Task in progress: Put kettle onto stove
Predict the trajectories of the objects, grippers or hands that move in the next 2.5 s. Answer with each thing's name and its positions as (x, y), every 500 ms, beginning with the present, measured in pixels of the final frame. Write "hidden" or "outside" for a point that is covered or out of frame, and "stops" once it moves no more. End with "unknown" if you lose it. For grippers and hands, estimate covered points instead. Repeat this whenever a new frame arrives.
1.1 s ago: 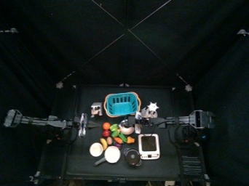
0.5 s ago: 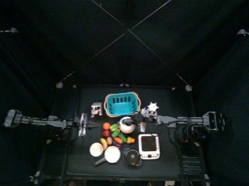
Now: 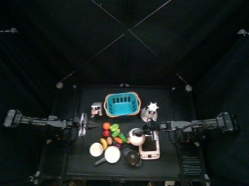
white kettle with black handle: (136, 137) (141, 139) (145, 141) (149, 143) (149, 141) (148, 140)
robot's right gripper: (144, 131) (151, 135) stops

